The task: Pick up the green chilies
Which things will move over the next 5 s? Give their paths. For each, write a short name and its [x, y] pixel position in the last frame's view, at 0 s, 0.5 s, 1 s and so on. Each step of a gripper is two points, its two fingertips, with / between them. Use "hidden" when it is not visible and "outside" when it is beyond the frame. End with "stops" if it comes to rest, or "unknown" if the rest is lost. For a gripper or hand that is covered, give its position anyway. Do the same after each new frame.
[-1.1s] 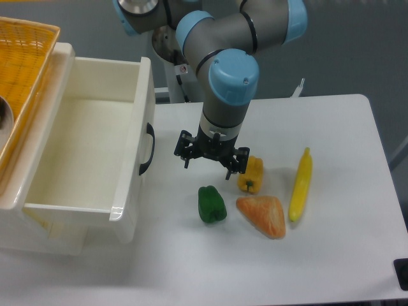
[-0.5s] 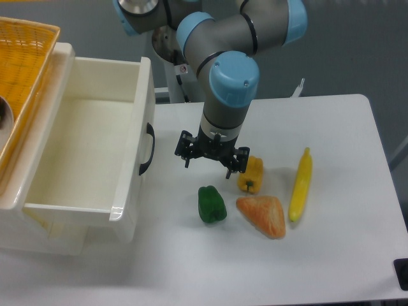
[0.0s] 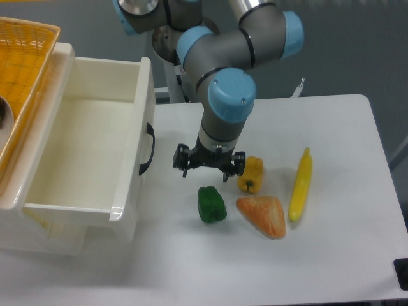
green bell pepper: [212, 205] [212, 205] [212, 205] [212, 205] [212, 205] [212, 205] [212, 205] [213, 204] [214, 204] [216, 200] [219, 193]
gripper: [221, 177]/[185, 173] [222, 189]/[186, 189] [222, 193]/[188, 195] [224, 194]/[191, 197] [226, 198]/[193, 200] [227, 202]/[194, 204] [225, 203]/[193, 205] [221, 203]/[195, 205] [217, 203]/[203, 204] [219, 202]/[205, 201] [218, 199]/[203, 195]

